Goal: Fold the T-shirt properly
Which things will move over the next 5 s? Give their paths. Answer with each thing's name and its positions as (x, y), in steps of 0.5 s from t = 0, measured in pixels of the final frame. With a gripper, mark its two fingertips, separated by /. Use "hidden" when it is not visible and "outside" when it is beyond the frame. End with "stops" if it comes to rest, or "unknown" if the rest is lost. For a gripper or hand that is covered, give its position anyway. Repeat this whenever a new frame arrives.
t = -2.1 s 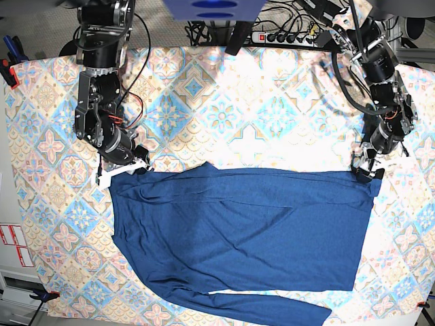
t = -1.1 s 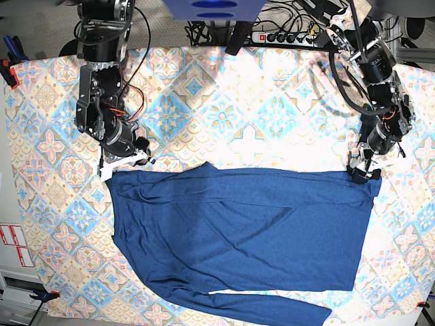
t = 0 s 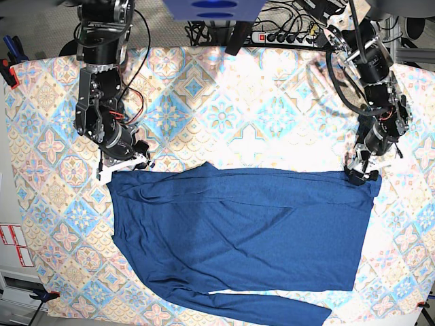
robot's left gripper: (355, 161)/(349, 180) (350, 168)/(345, 187) (347, 173)/(343, 194) (348, 173)/(344, 193) (349, 172)/(345, 187) (348, 175)/(346, 180) (347, 176)/(347, 176) (348, 173)/(344, 185) (351, 174)/(346, 192) (349, 175)/(349, 176) (358, 168)/(358, 168)
robot's right gripper: (151, 158)/(144, 153) (150, 170)/(143, 165) (152, 168)/(144, 162) (145, 180)/(137, 169) (144, 182)/(140, 176) (144, 179)/(143, 177) (152, 177)/(151, 176) (153, 186)/(146, 177) (152, 185)/(146, 178) (145, 177)/(144, 176) (136, 170)/(136, 169)

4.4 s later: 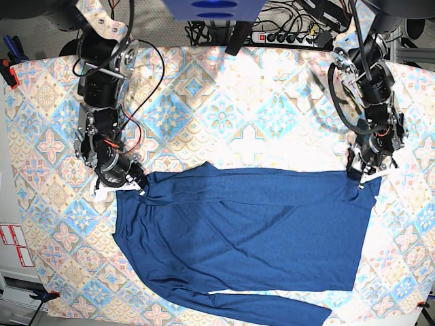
blue long-sleeved T-shirt: (243, 234) (243, 230) (238, 213) (224, 185) (220, 176) (217, 169) (215, 167) stops
robot's left gripper: (349, 177)/(348, 178) (359, 171)/(358, 171) (354, 148)/(353, 148) (343, 114)/(343, 114) (339, 90)/(339, 90) (339, 86)/(339, 87) (339, 87)/(339, 87) (338, 83)/(335, 89) (338, 77)/(333, 87) (341, 75)/(335, 86) (343, 68)/(333, 82)
robot's right gripper: (148, 179)/(147, 178) (136, 174)/(135, 173) (124, 148)/(123, 147) (101, 119)/(101, 118) (94, 100)/(94, 99) (92, 96)/(92, 95) (90, 92)/(89, 91) (89, 91)/(85, 87) (87, 90)/(84, 85) (83, 87)/(77, 79) (83, 88)/(77, 79)

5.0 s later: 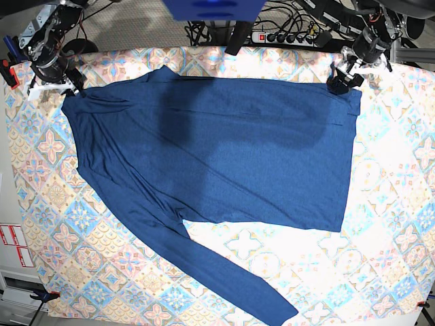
robot's left gripper: (343, 68)/(333, 82) (354, 57)/(344, 78) (380, 55)/(368, 78) (391, 71)/(377, 93) (400, 84)/(385, 104) (416, 112)/(398, 133) (395, 138)/(374, 158) (381, 175)/(358, 193) (370, 202)/(347, 222) (351, 207)/(338, 219) (354, 196)/(340, 207)
robot's right gripper: (83, 88)/(77, 79) (83, 88)/(77, 80) (82, 83)/(76, 75) (64, 89)/(58, 81) (63, 89)/(56, 81) (61, 101)/(54, 93) (70, 116)/(62, 109) (99, 157)/(86, 154) (107, 174)/(95, 171) stops

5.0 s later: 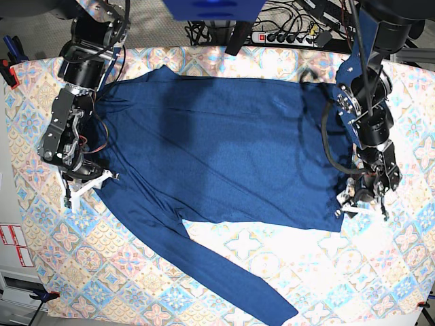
blue long-sleeved T-shirt: (212, 165) (212, 165) (212, 165) (211, 164) (210, 162) (210, 162) (209, 160) (207, 155) (205, 149) (202, 142) (201, 140)
robot's left gripper: (354, 196)/(340, 207) (344, 188)/(330, 198) (322, 189)/(317, 193) (322, 180)/(322, 181) (337, 163)/(336, 164) (335, 160)/(334, 160) (335, 160)/(334, 160) (346, 166)/(345, 167) (356, 159)/(355, 159) (361, 147)/(360, 147) (350, 121)/(349, 121)
robot's right gripper: (107, 175)/(95, 171) (104, 179)/(92, 175) (105, 179)/(93, 175) (103, 180)/(91, 178) (111, 193)/(96, 191) (113, 188)/(98, 187) (107, 187)/(106, 187) (90, 181)/(89, 181) (89, 162)/(88, 162) (78, 135)/(77, 135) (81, 125)/(80, 125)

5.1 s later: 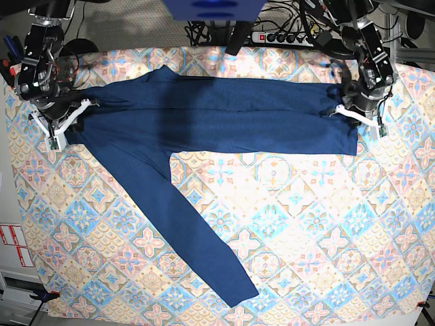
robot's left gripper: (347, 122)/(346, 122) (348, 115)/(336, 118) (364, 126)/(350, 134) (362, 129)/(349, 138) (365, 132)/(353, 141) (365, 132)/(353, 142) (365, 137)/(353, 146) (365, 136)/(353, 146) (368, 140)/(352, 154) (376, 165)/(358, 178) (363, 157)/(345, 170)
robot's right gripper: (81, 121)/(80, 121) (85, 120)/(74, 121) (90, 146)/(78, 147) (108, 160)/(95, 162) (127, 173)/(115, 177) (142, 178)/(130, 183) (141, 178)/(128, 182) (140, 173)/(128, 177) (144, 184)/(132, 187) (146, 191)/(136, 198) (145, 199)/(134, 204)

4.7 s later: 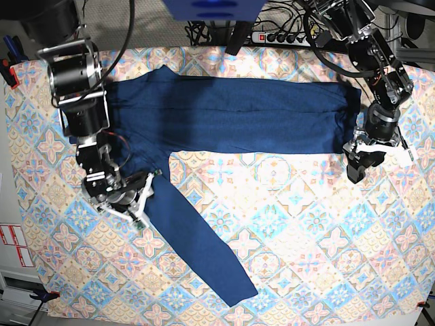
blue long-sleeved T-shirt: (200, 139) (200, 139) (201, 139) (204, 137) (207, 133) (208, 131) stops
robot's left gripper: (367, 165)/(349, 178) (363, 156)/(345, 169) (362, 150)/(344, 163) (362, 149)/(345, 162) (363, 149)/(345, 162) (357, 143)/(340, 156) (346, 153)/(328, 165) (277, 201)/(253, 204) (238, 206)/(213, 209) (235, 197)/(216, 200) (226, 193)/(225, 193)
robot's right gripper: (146, 189)/(135, 195) (143, 198)/(133, 202) (154, 191)/(146, 194) (159, 184)/(158, 184) (171, 177)/(170, 177) (205, 108)/(204, 109) (205, 102)/(204, 102) (183, 115)/(183, 115) (182, 113)/(182, 114) (183, 118)/(183, 118) (184, 119)/(184, 119)

